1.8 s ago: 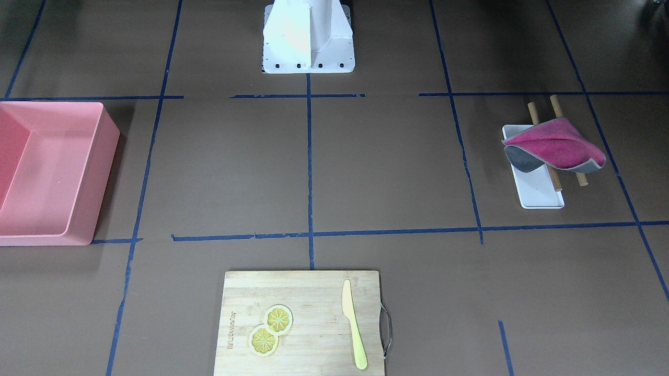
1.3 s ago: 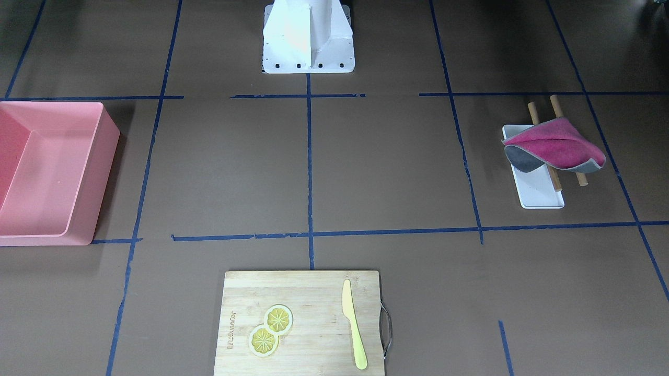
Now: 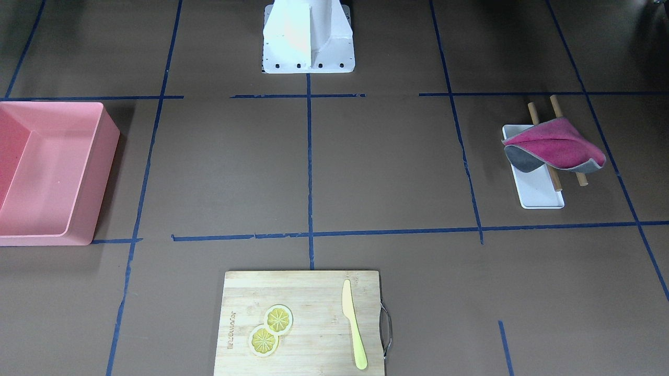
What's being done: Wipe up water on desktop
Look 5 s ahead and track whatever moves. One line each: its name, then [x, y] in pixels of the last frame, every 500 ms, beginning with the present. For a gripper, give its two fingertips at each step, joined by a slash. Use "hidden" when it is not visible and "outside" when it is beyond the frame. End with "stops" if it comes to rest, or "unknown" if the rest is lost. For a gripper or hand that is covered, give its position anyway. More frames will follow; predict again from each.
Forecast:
pink and grey cloth: [554, 146] [554, 146] [554, 146] [553, 146] [552, 146] [551, 147] [549, 148] [503, 141] [449, 133] [395, 125] [359, 124]
robot's left gripper: outside outside/[639, 162] [623, 165]/[585, 161] [606, 166]/[571, 163] [590, 168]/[578, 167] [584, 167]/[583, 167] [576, 146]/[576, 146] [554, 105]/[554, 105] [467, 82]/[466, 82] [405, 64]/[405, 64] [360, 58]/[360, 58]
robot's right gripper: outside outside outside outside outside outside outside outside outside [37, 155]/outside [153, 142]/[114, 175]

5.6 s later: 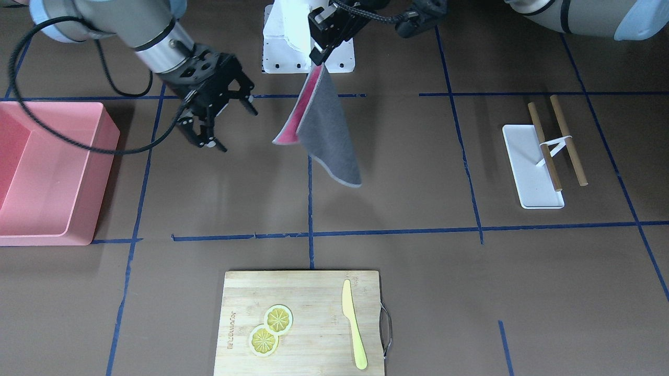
pink and grey cloth: [322, 124] [311, 119] [300, 113] [292, 108] [295, 107] [282, 114] [253, 126] [228, 135] [211, 137] [193, 139] [230, 148]
robot's left gripper: [317, 61]/[316, 61] [297, 52]/[297, 52] [287, 44]/[286, 44] [285, 42]/[284, 43] [286, 43]/[286, 44] [313, 47]/[291, 50] [383, 69]/[346, 71] [475, 101]/[433, 99] [599, 113]/[552, 108] outside/[658, 113] outside
robot's right gripper: [254, 117]/[225, 151] [292, 100]/[268, 132] [295, 99]/[271, 130] [294, 105]/[276, 128] [286, 117]/[286, 118] [285, 116]/[285, 117] [273, 124]/[272, 125] [229, 130]/[228, 130] [195, 129]/[194, 130] [195, 127]/[195, 128] [224, 134]/[223, 134]

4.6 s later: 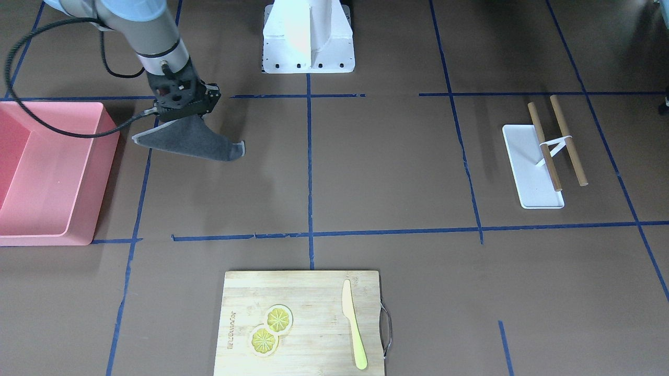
pink and grey cloth: [189, 139] [242, 151] [292, 152] [291, 151] [237, 156] [187, 162] [218, 167] [260, 168] [254, 163] [187, 149] [121, 135]
robot's left gripper: outside/[665, 113] outside outside/[667, 111] outside/[663, 105] outside outside stops
robot's right gripper: [201, 127]/[200, 127] [237, 139]/[236, 139] [308, 144]/[307, 144] [317, 145]/[316, 145] [242, 151]/[241, 151] [184, 157]/[183, 157] [260, 168]/[260, 168] [304, 159]/[304, 160] [269, 156]/[268, 156] [191, 148]/[190, 149] [129, 127]/[128, 128]

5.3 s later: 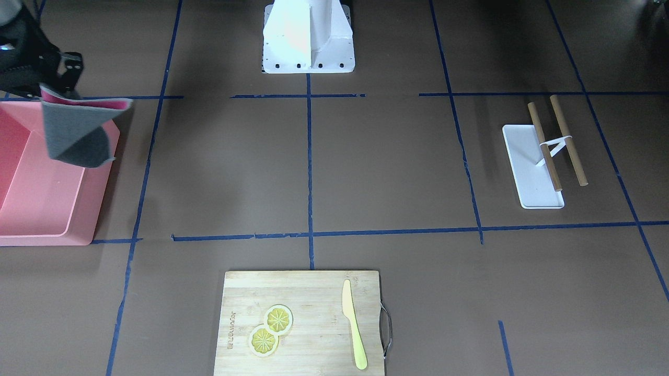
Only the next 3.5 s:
pink and grey cloth: [79, 126] [25, 120] [33, 136] [49, 156] [59, 168] stops
robot's right gripper: [69, 107]/[67, 108] outside outside outside outside outside stops

